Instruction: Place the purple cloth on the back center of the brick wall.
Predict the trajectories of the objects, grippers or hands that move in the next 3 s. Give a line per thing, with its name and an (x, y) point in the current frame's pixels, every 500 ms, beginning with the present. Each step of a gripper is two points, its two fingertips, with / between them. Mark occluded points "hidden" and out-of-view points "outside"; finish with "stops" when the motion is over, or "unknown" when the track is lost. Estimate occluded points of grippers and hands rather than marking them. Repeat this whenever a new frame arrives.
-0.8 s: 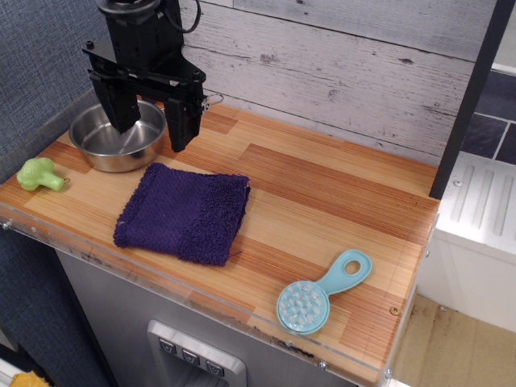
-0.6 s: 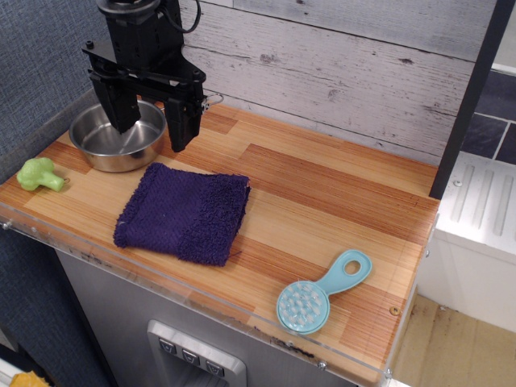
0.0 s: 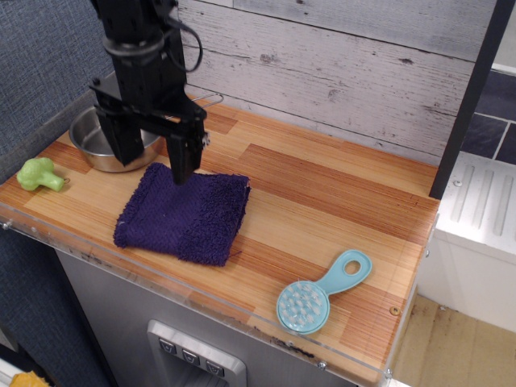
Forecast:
purple cloth: (184, 214) (187, 211) (201, 196) (236, 161) (253, 159) (270, 156) (286, 154)
black robot gripper: (129, 163)/(182, 181) (151, 198)/(201, 220) (174, 189)/(217, 212) (210, 151)/(254, 169) (226, 125)/(270, 144) (242, 100)/(287, 118) (257, 74)/(303, 93)

